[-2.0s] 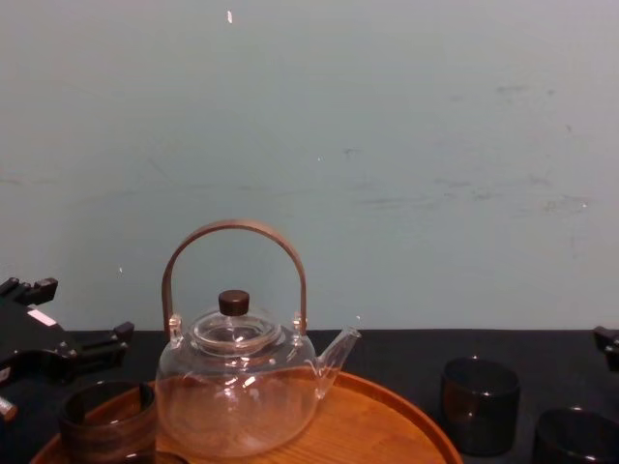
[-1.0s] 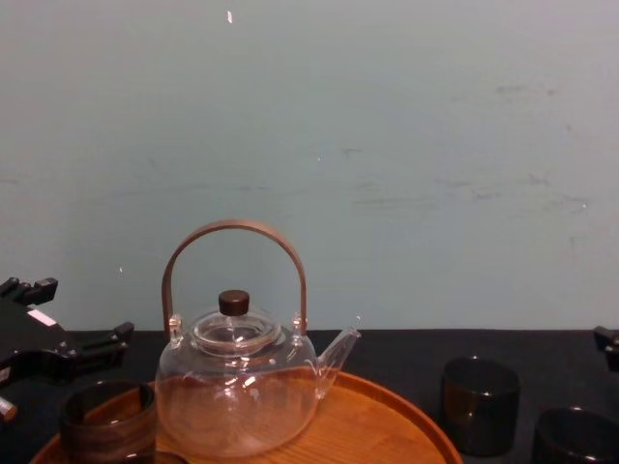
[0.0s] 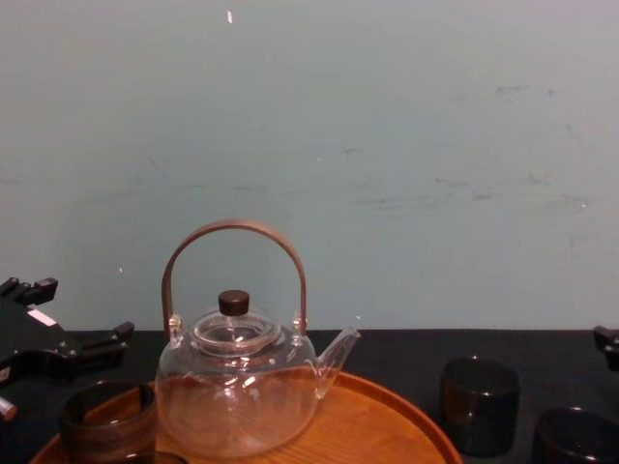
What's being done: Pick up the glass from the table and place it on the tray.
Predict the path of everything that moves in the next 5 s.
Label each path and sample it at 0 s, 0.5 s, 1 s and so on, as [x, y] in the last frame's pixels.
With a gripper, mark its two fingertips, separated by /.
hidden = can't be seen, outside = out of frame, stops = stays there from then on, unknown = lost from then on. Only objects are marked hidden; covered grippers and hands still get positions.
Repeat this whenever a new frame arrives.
right gripper: [598, 335]/[617, 300] [586, 314]/[617, 280] [580, 316]/[617, 282] [586, 365]/[617, 328] [592, 414]/[617, 374] [595, 446]/[617, 404] [592, 460]/[617, 416] [585, 462]/[617, 420] outside [549, 462]/[613, 440] [537, 462]/[598, 439]

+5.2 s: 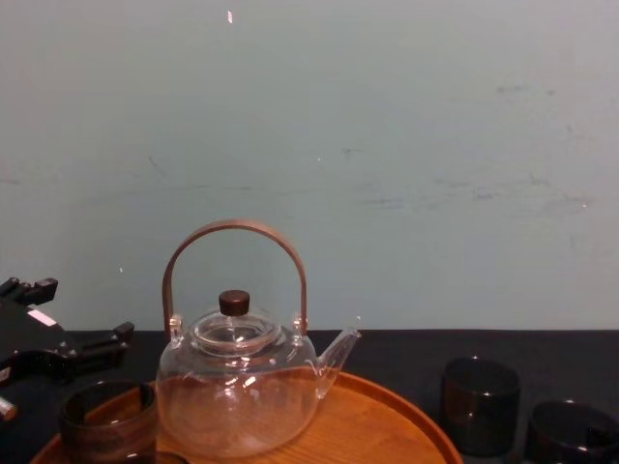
dark smoked glass cup: [573, 443] [574, 442] [575, 431] [575, 420] [524, 414] [466, 417] [408, 429] [350, 440] [292, 452] [290, 457] [288, 460]
right gripper: [532, 462]/[592, 439] [530, 462]/[591, 438] [530, 454]/[592, 423] [531, 444]/[594, 408] [475, 444]/[540, 403] [412, 454]/[480, 408] [357, 458]/[424, 423] [301, 461]/[368, 439] [246, 462]/[312, 454] [244, 462]/[311, 460] [242, 462]/[309, 462]

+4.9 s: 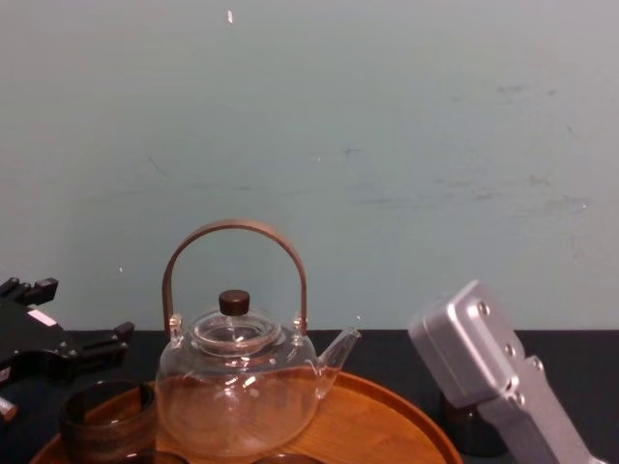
right gripper: [242, 462]/[309, 462] [242, 462]/[309, 462] [239, 462]/[313, 462] [245, 462]/[325, 452] [273, 437]/[349, 362] [351, 366]/[426, 309] [494, 353]/[573, 316] [543, 391]/[611, 358] [532, 404]/[597, 372] [505, 405]/[568, 372] [477, 403]/[538, 370]

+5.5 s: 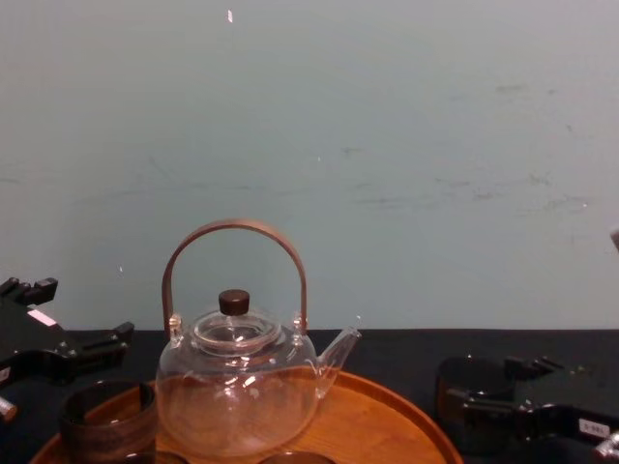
dark smoked glass cup: [474, 405] [471, 404] [471, 404] [471, 404] [471, 399] [472, 394] [459, 379] [420, 364] [385, 378] [377, 394] [376, 408]
right gripper: [450, 401]/[509, 368] [442, 399]/[501, 365] [441, 399]/[500, 365] [440, 395]/[498, 363] [442, 389]/[498, 358] [443, 383]/[497, 352] [431, 368]/[485, 335] [392, 355]/[447, 317] [357, 370]/[412, 328] [349, 388]/[401, 344] [348, 399]/[402, 355]

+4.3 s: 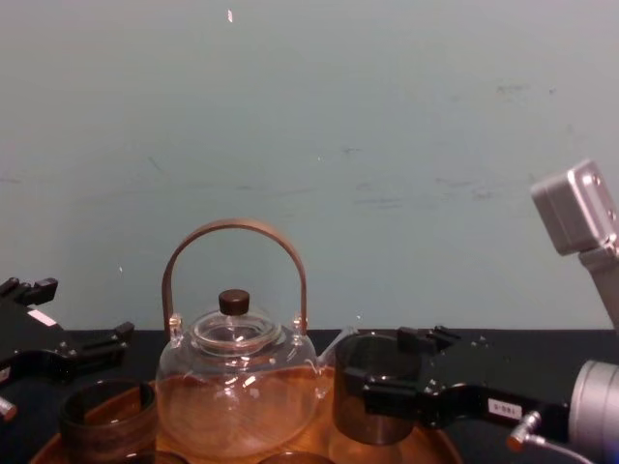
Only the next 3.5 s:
dark smoked glass cup: [376, 389] [377, 403] [374, 416] [372, 423] stops
right gripper: [348, 382]/[401, 338] [349, 396]/[401, 353] [347, 403]/[402, 357] [346, 406]/[403, 359] [374, 354]/[432, 311] [466, 316]/[528, 278] [526, 321]/[591, 284] [537, 328]/[604, 292]

